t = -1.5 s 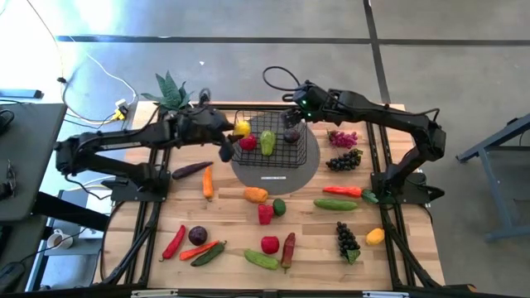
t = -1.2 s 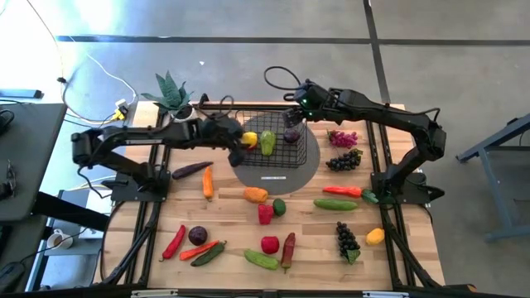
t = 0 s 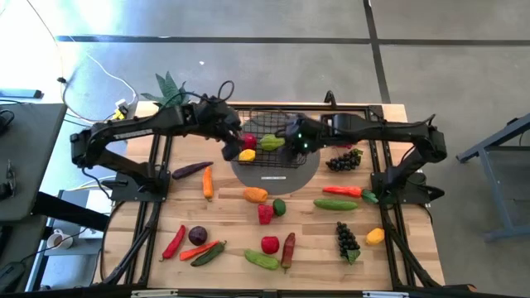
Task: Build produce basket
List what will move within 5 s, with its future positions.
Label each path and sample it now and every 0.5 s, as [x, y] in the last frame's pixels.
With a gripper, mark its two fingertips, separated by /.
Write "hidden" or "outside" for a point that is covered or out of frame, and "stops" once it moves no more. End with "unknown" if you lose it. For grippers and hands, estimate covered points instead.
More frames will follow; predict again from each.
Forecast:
robot's left gripper: [241, 130]/[245, 142] [227, 137]/[231, 150] [227, 147]/[229, 161] stops
robot's right gripper: [279, 154]/[288, 148] [279, 181]/[288, 174] [276, 198]/[287, 193] [277, 211]/[288, 205] [277, 212]/[287, 204] [279, 210]/[289, 203] [277, 210]/[287, 203] [276, 209]/[287, 203] [278, 209]/[286, 204] [279, 204]/[286, 199] [276, 178]/[282, 173]

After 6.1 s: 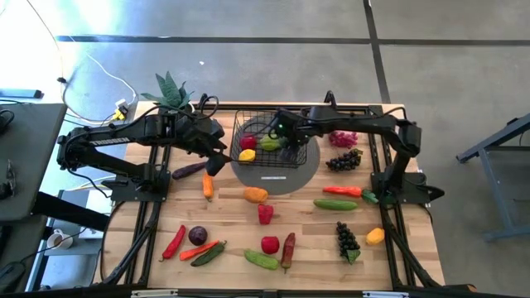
green lime: [283, 143] [283, 148] [283, 154] [280, 156] [279, 156] [280, 156] stops
robot's left gripper: [227, 148]/[232, 160] [226, 149]/[231, 161] [229, 151]/[235, 166] [237, 163]/[238, 179] [250, 174]/[247, 191] [255, 181]/[251, 197] [256, 184]/[251, 200] [256, 180]/[253, 196] [255, 186]/[252, 203] [256, 184]/[256, 201] [256, 184]/[256, 201]
robot's right gripper: [287, 147]/[290, 140] [290, 148]/[294, 141] [290, 149]/[296, 138] [289, 137]/[298, 126] [300, 117]/[311, 109] stops

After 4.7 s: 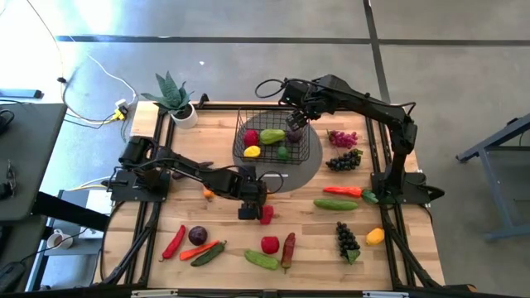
orange mango: hidden hidden hidden hidden [261, 146] [268, 145] stops
robot's left gripper: [256, 184]/[256, 201] [255, 184]/[255, 200] [253, 183]/[253, 196] [256, 165]/[259, 179] [257, 133]/[261, 147] [256, 126]/[262, 142] [253, 124]/[259, 140] [233, 125]/[239, 141] [221, 139]/[225, 156] [220, 148]/[222, 166] [220, 151]/[222, 168]
robot's right gripper: [302, 118]/[314, 110] [302, 118]/[314, 110] [301, 123]/[312, 114] [293, 121]/[305, 112] [292, 121]/[305, 113] [292, 121]/[305, 113] [292, 125]/[303, 115] [289, 139]/[299, 129] [287, 172]/[300, 163] [291, 206]/[303, 197] [286, 217]/[298, 207]

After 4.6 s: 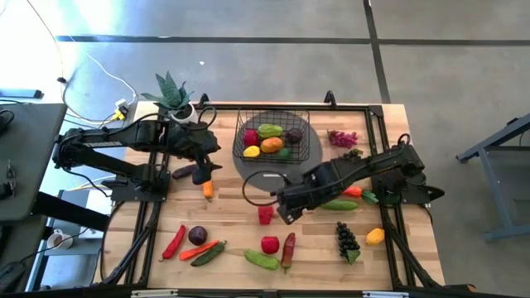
red apple: [270, 244] [270, 244] [270, 244] [270, 244] hidden hidden hidden hidden hidden hidden [291, 143]
robot's left gripper: [221, 149]/[222, 167] [220, 151]/[223, 168] [216, 153]/[221, 168] [215, 157]/[220, 173] [213, 158]/[218, 174] [208, 158]/[214, 173] stops
robot's right gripper: [292, 208]/[305, 199] [284, 220]/[297, 208] [281, 232]/[292, 213] [273, 244]/[285, 226] [267, 247]/[281, 231] [264, 249]/[278, 234] [267, 249]/[278, 238] [266, 242]/[277, 232] [257, 207]/[269, 199] [262, 165]/[274, 156] [285, 148]/[294, 138]

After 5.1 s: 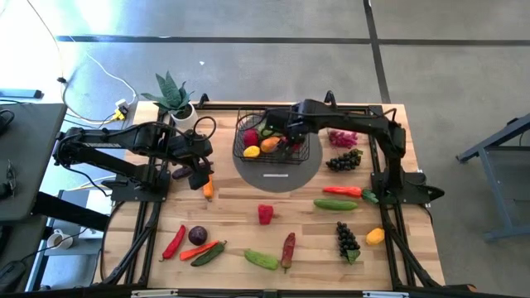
robot's left gripper: [208, 156]/[213, 172] [208, 156]/[214, 172] [208, 156]/[214, 171] [205, 165]/[210, 181] [193, 183]/[199, 197] [182, 198]/[193, 209] [180, 210]/[195, 218] [188, 222]/[204, 229] [189, 228]/[205, 233] stops
robot's right gripper: [286, 148]/[294, 137] [289, 150]/[296, 136] [290, 150]/[297, 136] [288, 154]/[297, 142] [282, 161]/[293, 149] [282, 174]/[292, 160] stops

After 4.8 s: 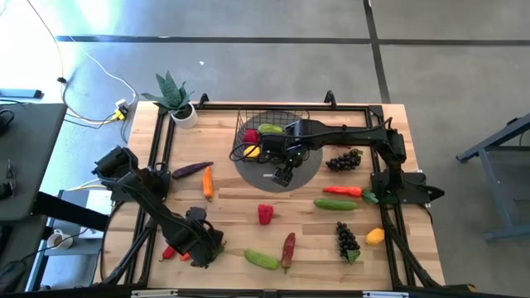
round purple fruit: hidden hidden hidden hidden hidden hidden hidden [243, 150] [252, 136] [259, 142] [264, 151]
robot's left gripper: [191, 231]/[208, 235] [192, 230]/[208, 235] [193, 229]/[205, 235] [196, 227]/[207, 234] [210, 206]/[220, 214] [218, 176]/[225, 186] [229, 161]/[234, 173] [242, 145]/[247, 156] [249, 125]/[254, 137] [255, 132]/[259, 145] [254, 130]/[259, 144]
robot's right gripper: [282, 176]/[290, 161] [282, 176]/[290, 161] [282, 176]/[290, 161] [282, 176]/[290, 161] [284, 177]/[293, 163] [282, 172]/[295, 161] [281, 160]/[297, 153] [283, 147]/[300, 142] [286, 137]/[303, 132] [292, 126]/[308, 121] [293, 127]/[309, 122]

